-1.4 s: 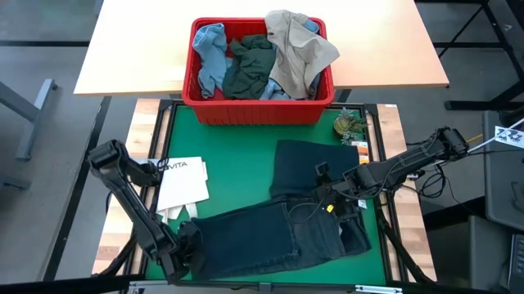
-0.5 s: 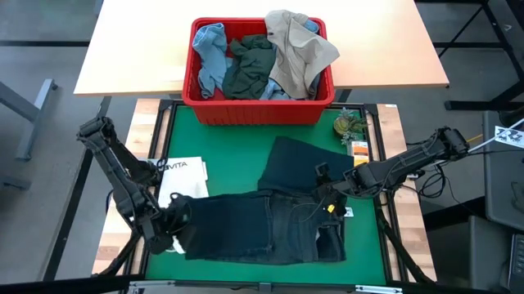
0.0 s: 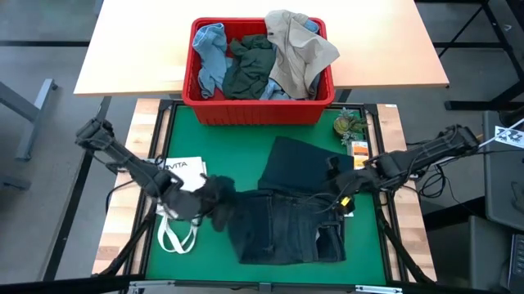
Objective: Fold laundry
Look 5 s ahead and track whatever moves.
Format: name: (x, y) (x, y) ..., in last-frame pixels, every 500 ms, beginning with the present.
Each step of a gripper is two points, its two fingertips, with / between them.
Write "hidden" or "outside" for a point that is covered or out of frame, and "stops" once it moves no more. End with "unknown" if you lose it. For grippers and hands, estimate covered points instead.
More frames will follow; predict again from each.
dark blue jeans: (287, 203) (292, 203) (298, 203) (302, 203) stops
left gripper: (219, 196)/(220, 199) (255, 207)/(254, 210) (290, 219)/(289, 221) (318, 227)/(316, 231) (320, 225)/(313, 233) (322, 221)/(311, 232) (323, 209)/(310, 219) (313, 203)/(299, 209) (294, 214)/(279, 221) (288, 224)/(274, 231) (286, 225)/(272, 233)
right gripper: (327, 186)/(329, 192) (329, 183)/(331, 190) (331, 180)/(334, 188) (333, 178)/(336, 186) (333, 178)/(336, 186) (334, 181)/(337, 189) (338, 195)/(343, 205) (346, 213)/(350, 226) (345, 221)/(350, 235) (341, 227)/(346, 240) (339, 230)/(343, 240)

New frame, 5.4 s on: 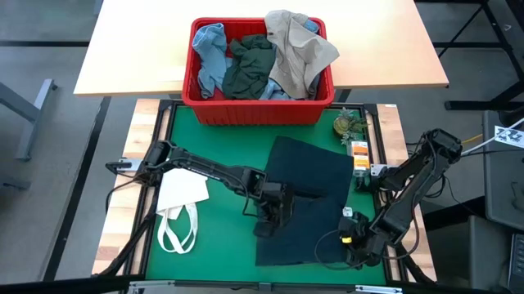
left gripper: (282, 225)/(269, 232) (280, 225)/(273, 229) (279, 226)/(274, 229) (279, 226)/(274, 229) (278, 223)/(274, 226) (277, 220)/(273, 222) (276, 216)/(272, 218) (280, 216)/(276, 217) (286, 220)/(276, 224) (277, 225)/(269, 230) (276, 224)/(269, 229)
right gripper: (337, 234)/(341, 242) (338, 235)/(341, 239) (338, 238)/(341, 241) (338, 239)/(341, 242) (335, 236)/(337, 240) (330, 233)/(333, 236) (326, 229)/(328, 233) (331, 227)/(333, 230) (326, 222)/(330, 229) (322, 232)/(326, 238) (319, 234)/(323, 239)

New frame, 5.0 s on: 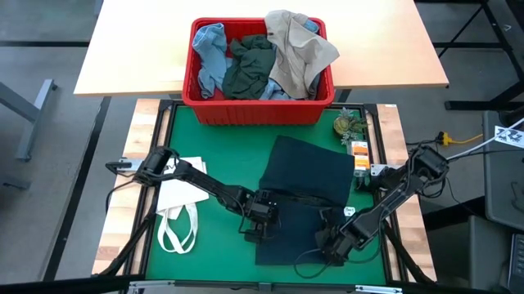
dark blue jeans: (304, 203) (304, 203) (304, 203) (302, 201) (301, 199) (296, 195) (292, 189) stops
left gripper: (276, 224)/(269, 229) (282, 226)/(274, 232) (281, 238)/(273, 244) (277, 240)/(270, 245) (273, 243)/(268, 247) (268, 240)/(263, 243) (262, 235)/(257, 237) stops
right gripper: (319, 234)/(323, 239) (328, 233)/(332, 239) (337, 243)/(341, 250) (334, 245)/(337, 251) (331, 247)/(334, 252) (325, 244)/(327, 248) (321, 237)/(323, 242) (324, 237)/(327, 243) (325, 238)/(327, 243) (322, 236)/(324, 241) (324, 234)/(327, 238)

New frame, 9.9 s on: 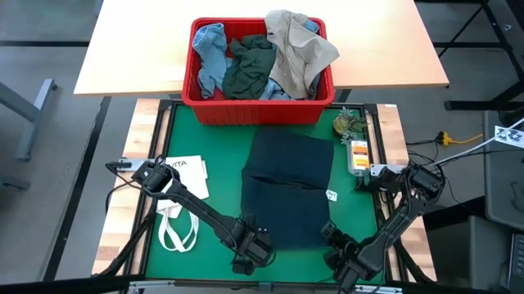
dark blue jeans: (287, 189) (291, 198) (296, 207) (302, 198) (312, 182) (312, 174) stops
left gripper: (261, 232)/(259, 234) (259, 226)/(258, 229) (257, 220)/(257, 223) (270, 206)/(269, 209) (282, 175)/(281, 178) (287, 151)/(286, 154) (291, 142)/(290, 145) (292, 140)/(290, 145) (293, 139)/(290, 144) (290, 143)/(287, 149) (285, 152)/(282, 159)
right gripper: (323, 237)/(323, 240) (329, 237)/(329, 240) (335, 237)/(335, 240) (342, 226)/(342, 230) (354, 199)/(354, 202) (357, 183)/(357, 186) (355, 177)/(356, 180) (352, 174)/(352, 179) (349, 172)/(349, 177) (343, 174)/(345, 180) (337, 179)/(339, 186)

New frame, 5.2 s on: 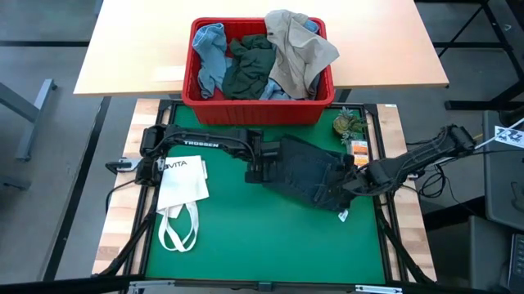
dark blue jeans: (309, 172) (311, 172) (311, 172) (311, 172) (310, 173) (311, 174) (312, 174) (311, 181) (307, 191) (303, 196) (300, 195)
left gripper: (282, 155)/(280, 163) (284, 163)/(283, 169) (283, 164)/(281, 170) (280, 164)/(278, 169) (274, 157)/(272, 167) (280, 165)/(277, 174) (283, 173)/(281, 178) (281, 181)/(280, 184) (277, 191)/(275, 195) (275, 192)/(272, 199) (279, 176)/(273, 187)
right gripper: (335, 181)/(337, 189) (324, 183)/(327, 191) (321, 184)/(324, 190) (320, 184)/(323, 189) (319, 185)/(321, 189) (318, 190)/(321, 193) (317, 195)/(319, 198) (314, 203)/(317, 206) (313, 212)/(316, 215) (315, 217)/(319, 222) (319, 212)/(324, 220)

